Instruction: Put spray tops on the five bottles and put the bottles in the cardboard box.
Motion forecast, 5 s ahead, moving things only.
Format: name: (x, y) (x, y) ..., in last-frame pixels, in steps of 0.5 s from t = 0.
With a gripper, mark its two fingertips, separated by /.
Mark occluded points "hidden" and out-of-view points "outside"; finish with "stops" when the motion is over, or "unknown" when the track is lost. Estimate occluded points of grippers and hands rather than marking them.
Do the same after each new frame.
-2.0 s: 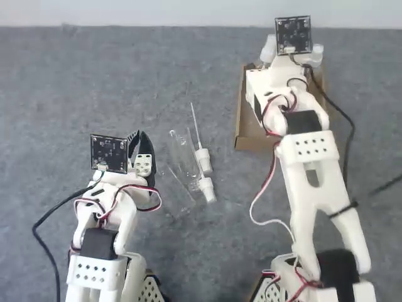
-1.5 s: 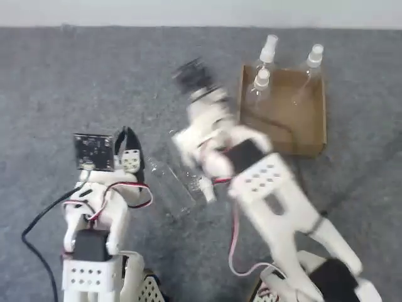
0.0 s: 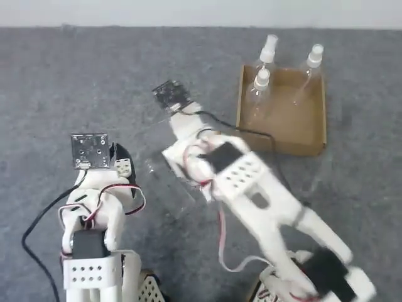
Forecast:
clear plastic bottle: hidden (328, 164) hidden hidden hidden hidden (381, 208) hidden hidden (352, 187) (354, 184)
left gripper: (114, 142)/(117, 143) (122, 143)/(126, 143) (165, 152)/(174, 156) (175, 159)/(186, 165) (178, 163)/(191, 169) (178, 163)/(190, 170) (177, 164)/(190, 171) (177, 165)/(189, 172) (177, 165)/(189, 172) (172, 164)/(186, 170) (169, 162)/(182, 168)
right gripper: (173, 157)/(192, 145) (327, 155)/(349, 157) outside (374, 192)/(393, 189) (375, 197)/(394, 191) (376, 205)/(395, 195) (374, 206)/(391, 194) (364, 197)/(381, 186) (341, 189)/(359, 178) (347, 183)/(362, 169) (359, 190)/(371, 175)

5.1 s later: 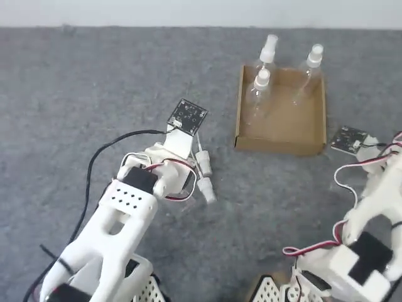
white spray top with tube: (201, 148) (201, 148) (201, 148) (198, 148) (191, 148) (186, 149) (187, 150) (190, 150) (206, 142) (205, 142) (201, 145)
white spray top with curved tube: (201, 176) (201, 176) (201, 176) (201, 176) (200, 177) (193, 182) (193, 182) (194, 181) (201, 173) stops
left gripper: (168, 162)/(182, 168) (174, 156)/(188, 163) (180, 151)/(195, 158) (180, 145)/(194, 152) (171, 138)/(184, 145) (169, 136)/(183, 144) (172, 147)/(181, 160) (177, 156)/(183, 171) (187, 145)/(197, 155) (187, 133)/(198, 142) (177, 129)/(188, 138)
right gripper: (361, 193)/(373, 177) (358, 194)/(373, 180) (356, 195)/(373, 183) stops

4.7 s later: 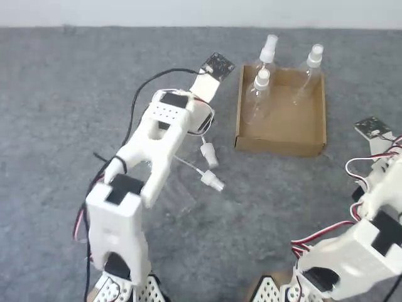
white spray top with tube: (205, 142) (199, 147) (195, 149) (195, 149) (195, 149) hidden hidden hidden hidden (114, 164) (117, 159)
left gripper: (187, 128)/(198, 137) (171, 130)/(182, 139) (170, 129)/(181, 139) (196, 143)/(204, 156) (202, 151)/(208, 163) (171, 146)/(177, 156) (133, 140)/(140, 147) (94, 134)/(103, 138) (106, 143)/(116, 147) (118, 151)/(129, 157) (123, 146)/(134, 151)

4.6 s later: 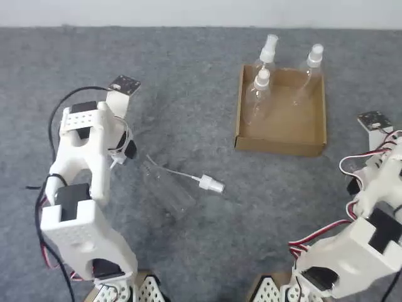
white spray top with tube: (114, 164) (118, 158) (121, 152) (125, 148) (129, 149) (132, 148) (135, 142) (148, 171) (148, 186) stops
left gripper: (121, 153)/(131, 159) (124, 144)/(134, 149) (126, 136)/(137, 140) (130, 130)/(140, 133) (135, 135)/(145, 139) (139, 134)/(149, 139) (141, 121)/(152, 125) (152, 142)/(163, 146) (150, 163)/(161, 167) stops
right gripper: (350, 192)/(369, 183) (350, 192)/(369, 183) (350, 192)/(369, 183) (350, 192)/(369, 183) (350, 192)/(369, 183) (350, 192)/(369, 183) (349, 191)/(369, 182) (346, 189)/(365, 180) (335, 187)/(354, 177) (345, 188)/(362, 177) (354, 189)/(371, 178)

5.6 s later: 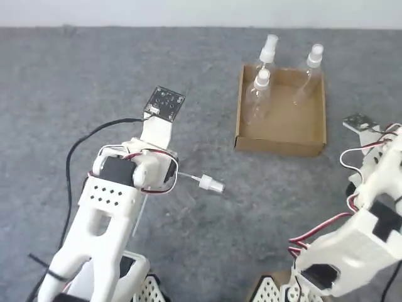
clear plastic bottle: hidden hidden hidden hidden (171, 174) (178, 170) (180, 169) (184, 167) (190, 164) stops
white spray top with tube: (149, 188) (149, 188) (144, 175) (117, 122) (97, 99) (109, 96) (124, 100) (150, 117) (171, 135) (176, 135) (181, 138)
left gripper: (151, 165)/(162, 170) (151, 165)/(162, 170) (148, 148)/(161, 152) (108, 98)/(126, 96) (73, 74)/(94, 67) (85, 70)/(105, 63) (104, 74)/(123, 67) (134, 95)/(151, 90) (157, 116)/(174, 114) (163, 117)/(181, 116) (143, 103)/(177, 104)
right gripper: (347, 196)/(363, 183) (345, 197)/(362, 183) (349, 157)/(367, 146) (244, 156)/(263, 143) (176, 178)/(191, 159) (163, 177)/(183, 156) (162, 175)/(184, 154) (167, 172)/(190, 150) (174, 165)/(197, 141) (174, 160)/(194, 135) (170, 156)/(194, 136)

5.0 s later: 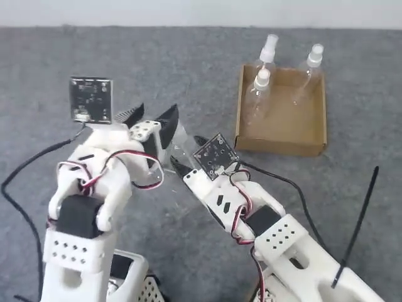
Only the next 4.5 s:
clear plastic bottle: (190, 160) (189, 160) (196, 159) (200, 142) (199, 115) (194, 122) (247, 111) (302, 98) stops
white spray top with tube: (181, 138) (180, 138) (187, 134) (191, 115) (192, 85) (188, 92) (246, 81) (305, 70) (307, 72) (309, 75)
left gripper: (143, 103)/(177, 104) (140, 106)/(171, 107) (138, 108)/(167, 109) (141, 119)/(170, 121) (148, 137)/(178, 141) (161, 134)/(198, 148) (163, 134)/(203, 148) stops
right gripper: (170, 156)/(194, 136) (171, 158)/(195, 137) (177, 152)/(202, 132) (179, 134)/(207, 116) (180, 107)/(210, 94) (175, 116)/(204, 103) (231, 105)/(259, 97) (287, 92)/(316, 89) (289, 90)/(317, 89) (291, 89)/(317, 89)

